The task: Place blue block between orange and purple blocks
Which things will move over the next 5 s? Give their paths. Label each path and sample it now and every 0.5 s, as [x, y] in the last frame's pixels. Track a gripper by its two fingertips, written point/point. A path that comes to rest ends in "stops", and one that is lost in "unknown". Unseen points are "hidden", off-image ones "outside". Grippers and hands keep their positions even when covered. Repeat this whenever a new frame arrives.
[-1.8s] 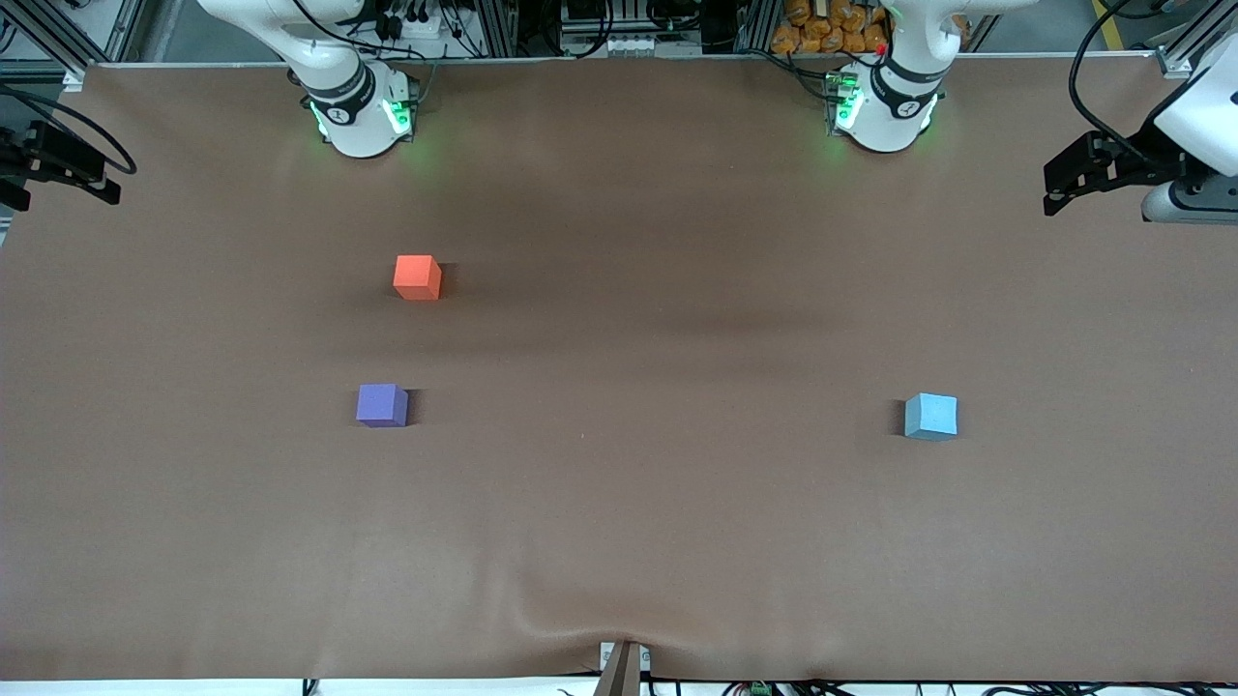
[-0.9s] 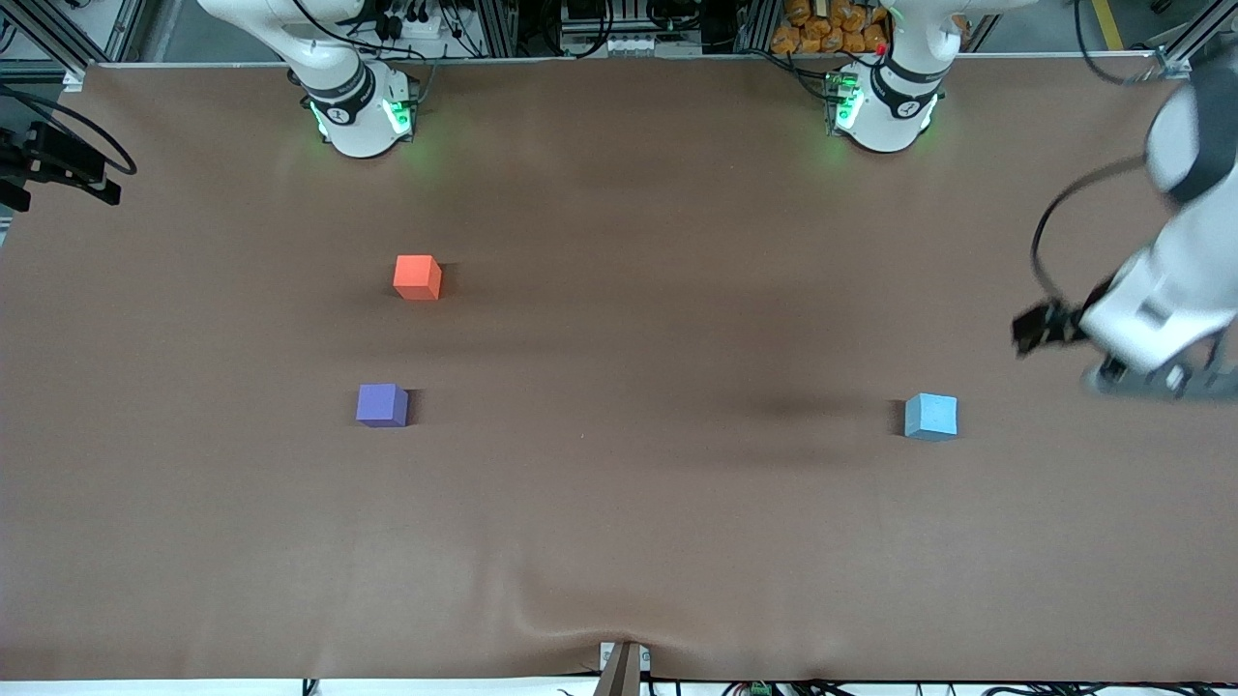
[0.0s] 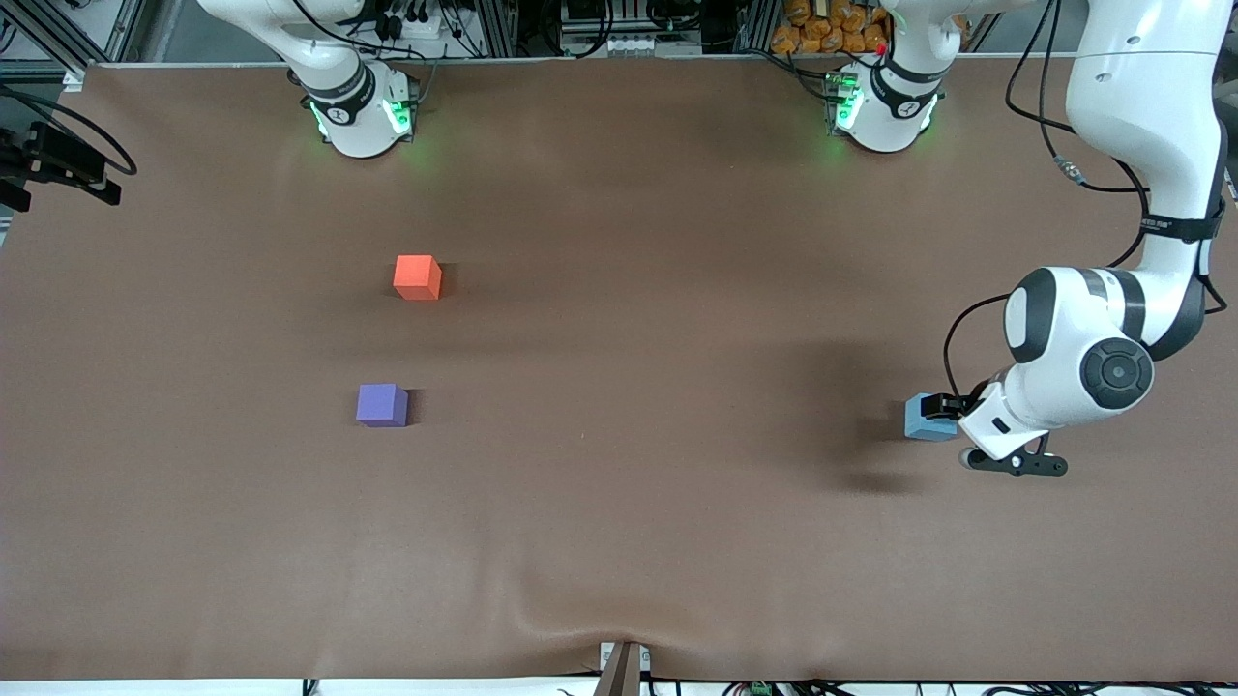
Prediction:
light blue block: [930, 416] [930, 416] [931, 416] [937, 428] [939, 418] [919, 397] [747, 358] hidden hidden hidden hidden
robot's left gripper: [929, 415]/[985, 419] [911, 417]/[965, 422] [905, 418]/[958, 423] [913, 427]/[944, 430] [968, 433]/[1003, 434] [903, 401]/[940, 400] [694, 343]/[727, 342] [605, 316]/[634, 315] [589, 313]/[618, 313] [581, 324]/[634, 322] [672, 364]/[740, 355]
robot's right gripper: [32, 203]/[115, 197] [32, 203]/[115, 197] [32, 203]/[115, 197] [32, 203]/[115, 197] [30, 203]/[114, 197] [30, 203]/[113, 197] [31, 205]/[114, 199] [45, 221]/[126, 216] [59, 234]/[138, 228] [125, 286]/[194, 279] [280, 296]/[335, 291]

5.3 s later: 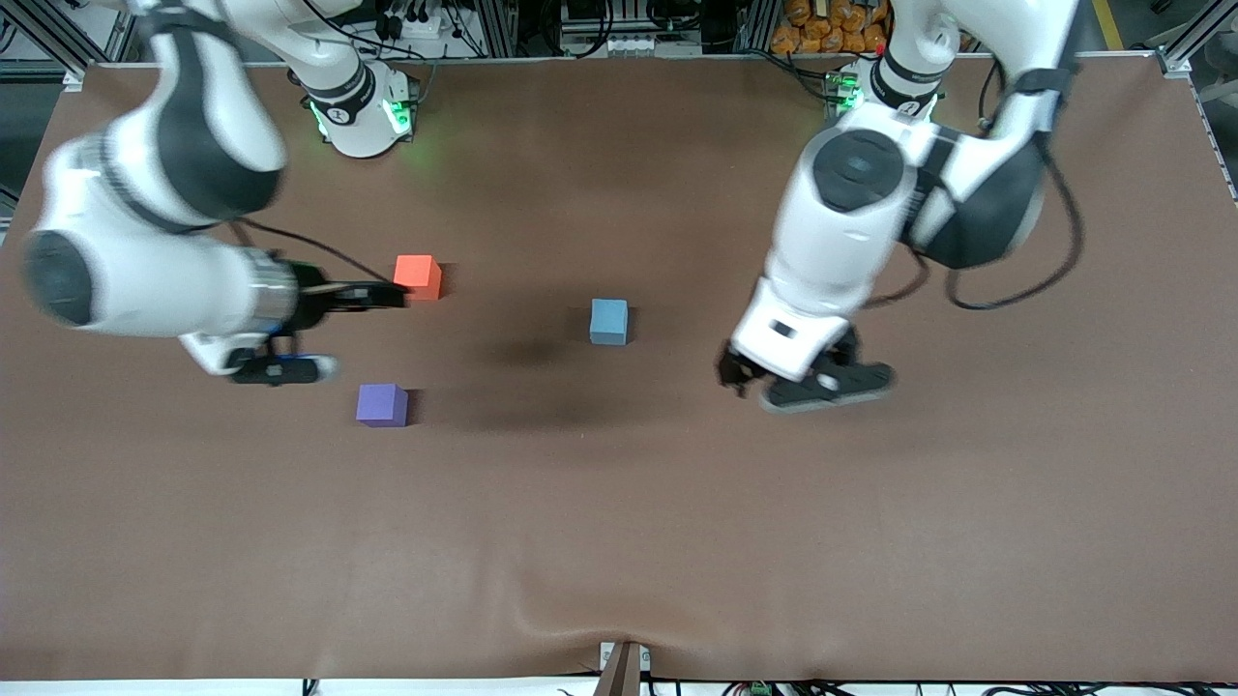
light blue block: [609, 321] [609, 321] [609, 321] [609, 321] [609, 321] [605, 322] [556, 329] [500, 333] [444, 337] [394, 340] [402, 340]
robot's left gripper: [744, 392]/[814, 381] [855, 398]/[928, 387] [905, 401]/[980, 390] [953, 357]/[1029, 345] [967, 285]/[1046, 278] [1012, 230]/[1097, 235] [1025, 212]/[1110, 220] [1036, 203]/[1122, 203] [1018, 226]/[1099, 229] [1023, 215]/[1109, 221] [1031, 234]/[1116, 238]
robot's right gripper: [349, 302]/[406, 299] [498, 304]/[554, 305] [569, 311]/[621, 311] [576, 316]/[625, 317] [579, 321]/[628, 322] [591, 322]/[626, 323] [536, 323]/[567, 325] [380, 334]/[410, 333] [370, 337]/[397, 337] [376, 339]/[402, 340] [385, 341]/[410, 342]

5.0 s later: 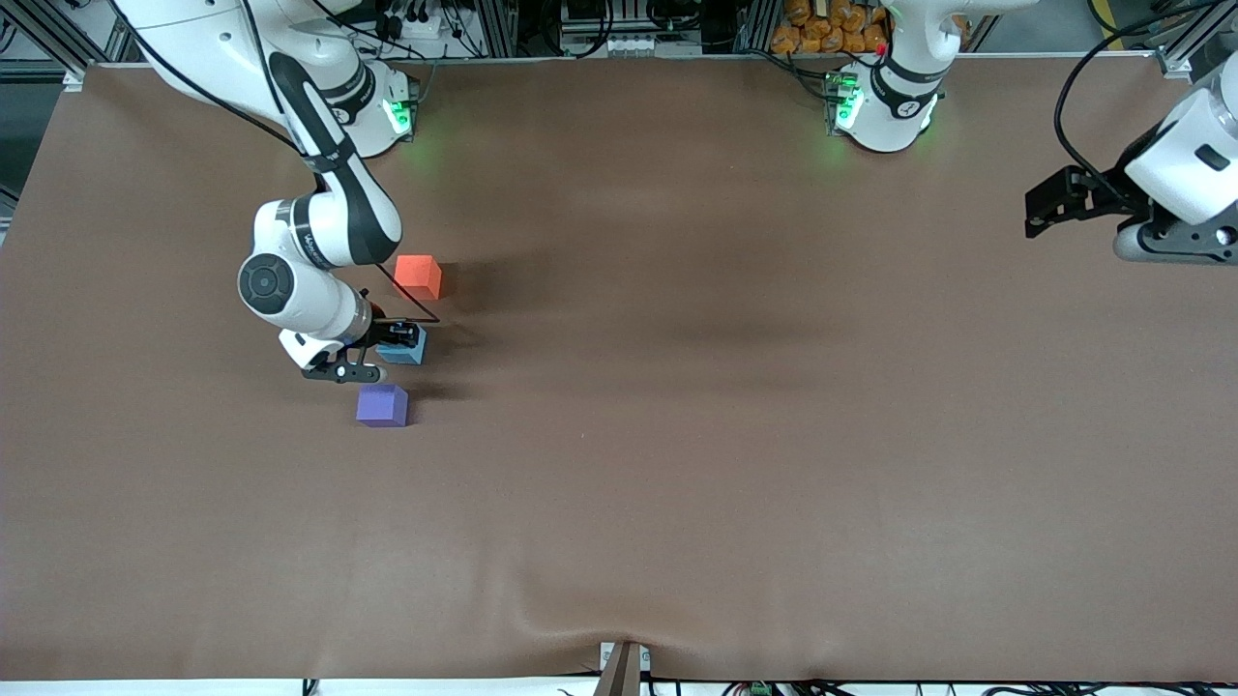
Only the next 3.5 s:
robot's left gripper: [1030, 232]/[1115, 237] [1032, 248]/[1117, 253] [1050, 251]/[1135, 253] [1048, 250]/[1132, 253] [1041, 249]/[1126, 251] stops
robot's right gripper: [385, 341]/[410, 342] [387, 341]/[411, 343] [381, 339]/[417, 342] [362, 331]/[412, 333] [286, 347]/[348, 347] [185, 318]/[256, 314] [71, 257]/[152, 251] [73, 233]/[156, 226]

